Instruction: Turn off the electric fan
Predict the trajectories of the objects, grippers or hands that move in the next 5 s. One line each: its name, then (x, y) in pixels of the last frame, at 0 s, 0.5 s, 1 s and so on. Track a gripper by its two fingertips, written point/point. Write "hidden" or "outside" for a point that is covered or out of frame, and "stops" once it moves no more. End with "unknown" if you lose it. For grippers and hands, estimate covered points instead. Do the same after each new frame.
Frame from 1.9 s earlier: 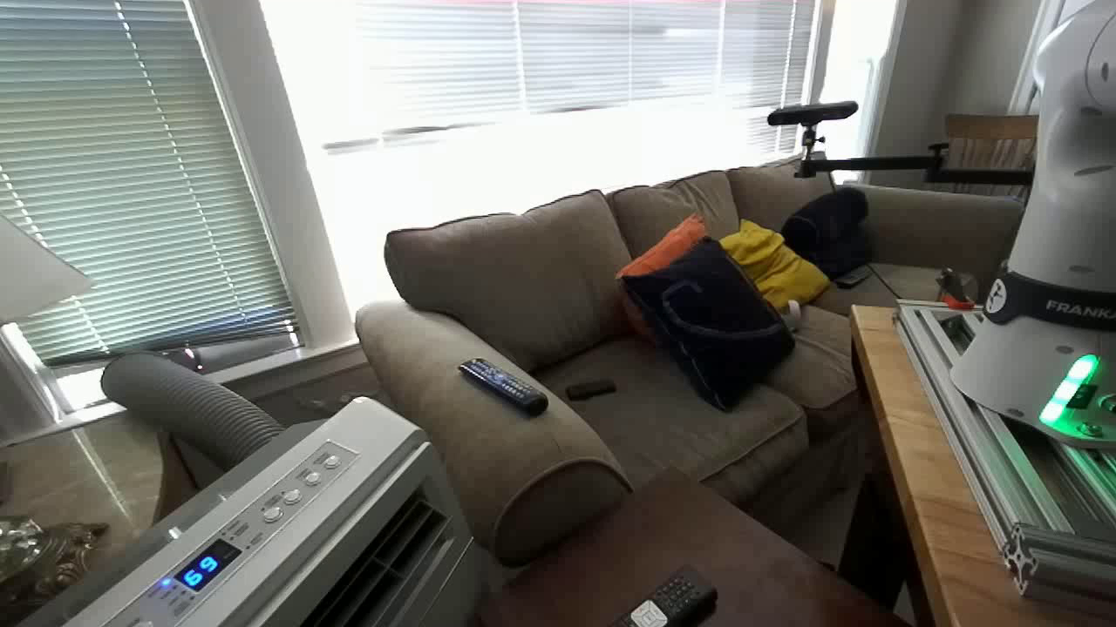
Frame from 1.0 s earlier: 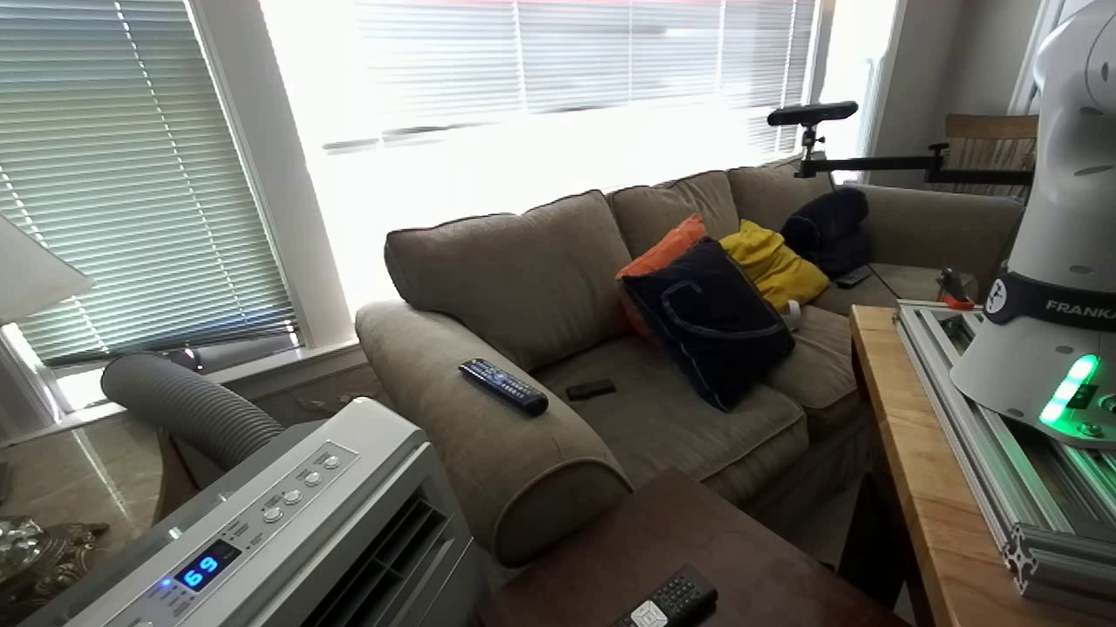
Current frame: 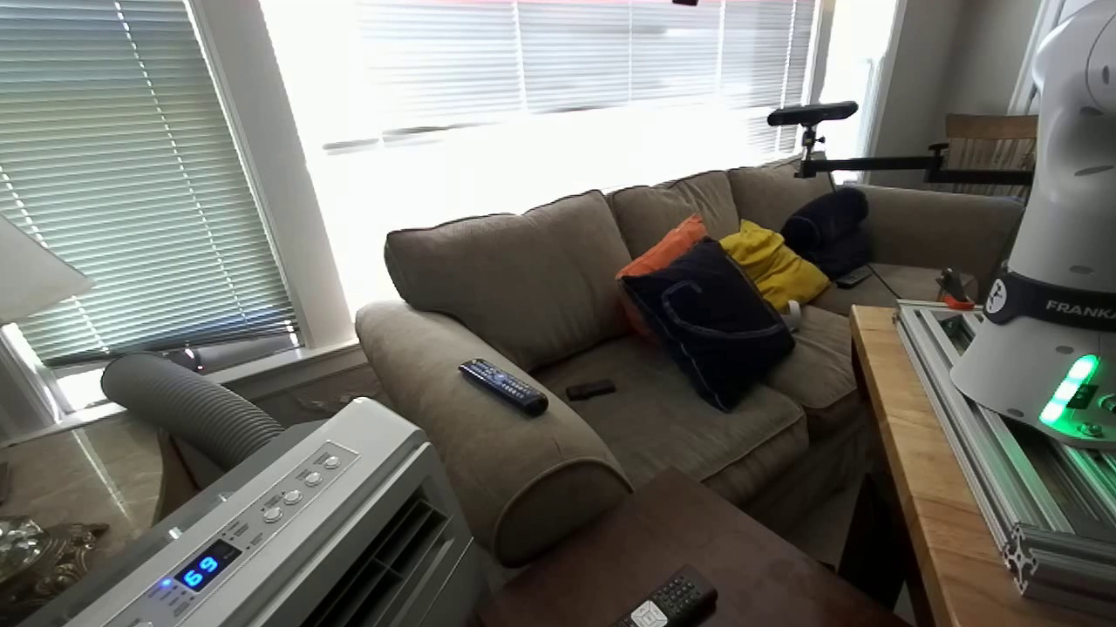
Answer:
gripper: (681, 5)/outside (606, 79)/(564, 73) (494, 124)/(443, 119) (462, 138)/(404, 134) (456, 140)/(399, 136) (347, 212)/(296, 227) (183, 341)/(106, 402) (108, 436)/outside (73, 485)/outside (106, 504)/outside (100, 581)/outside

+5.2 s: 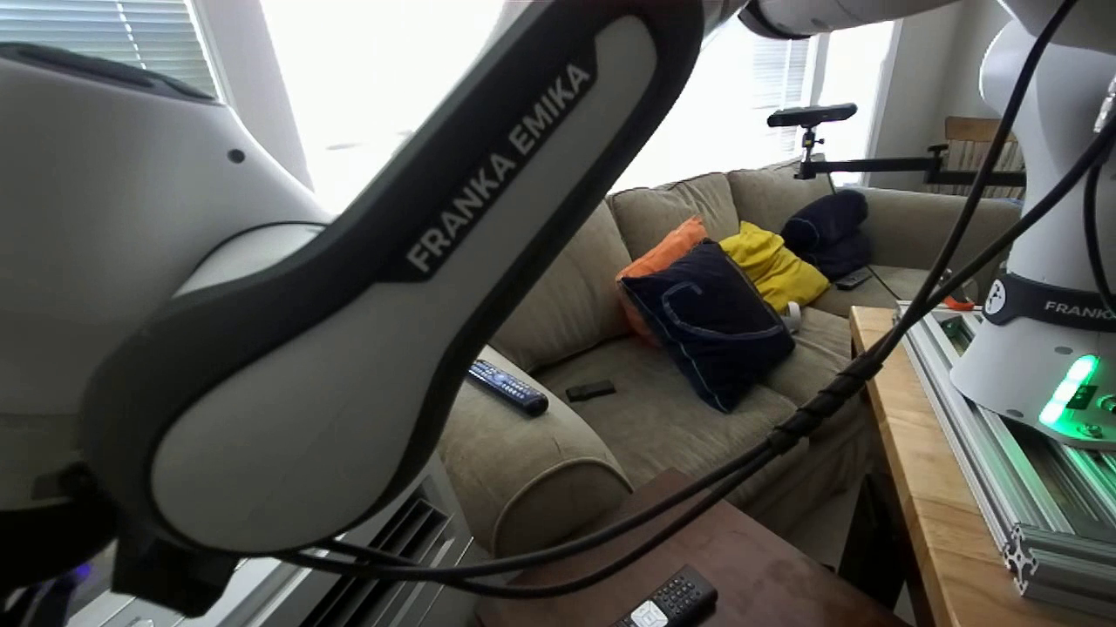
gripper: (52, 623)/outside outside outside outside outside outside outside outside (41, 257)/(40, 258) (143, 156)/(131, 160) (257, 68)/(216, 73)

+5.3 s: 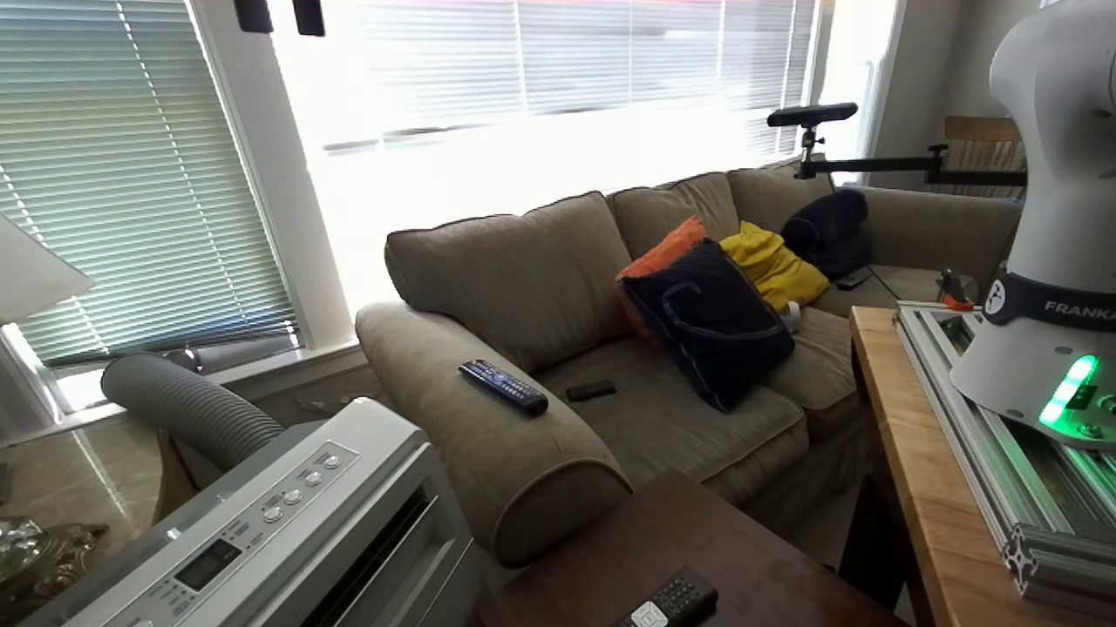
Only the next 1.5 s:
gripper: (312, 35)/(263, 33) (425, 29)/(393, 16) (526, 28)/(521, 9) (645, 48)/(652, 38)

